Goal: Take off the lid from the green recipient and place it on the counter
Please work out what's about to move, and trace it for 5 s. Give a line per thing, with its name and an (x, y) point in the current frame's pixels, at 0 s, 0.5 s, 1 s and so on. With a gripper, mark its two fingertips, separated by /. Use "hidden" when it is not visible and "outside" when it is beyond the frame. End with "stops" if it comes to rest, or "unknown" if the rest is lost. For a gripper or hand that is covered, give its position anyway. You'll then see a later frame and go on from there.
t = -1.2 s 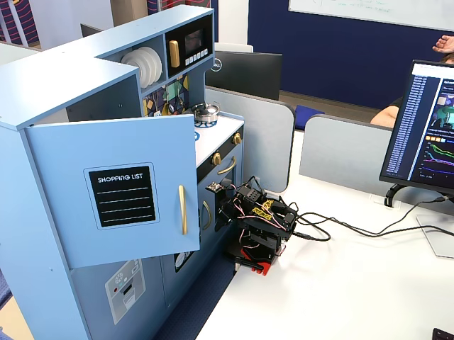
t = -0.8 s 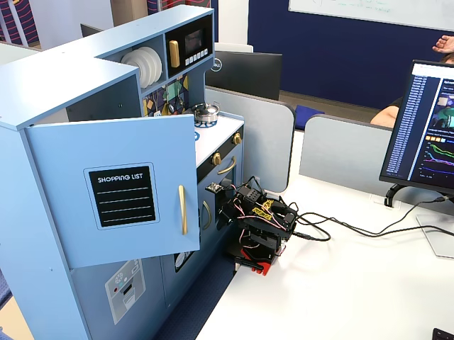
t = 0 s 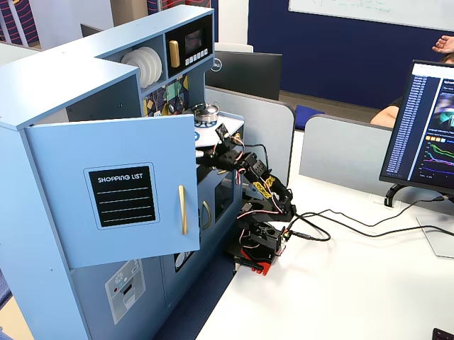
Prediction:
green lid: hidden hidden hidden hidden hidden hidden (170, 117) (193, 128) (193, 136) stops
black robot gripper: (187, 163)/(189, 159) (176, 149)/(182, 144) (167, 142)/(176, 135) (166, 142)/(172, 136) (166, 141)/(170, 137) (167, 131)/(170, 127) (176, 120)/(180, 117) (195, 132)/(199, 130) (194, 138)/(201, 137) (201, 145)/(210, 144) (215, 176)/(220, 174)

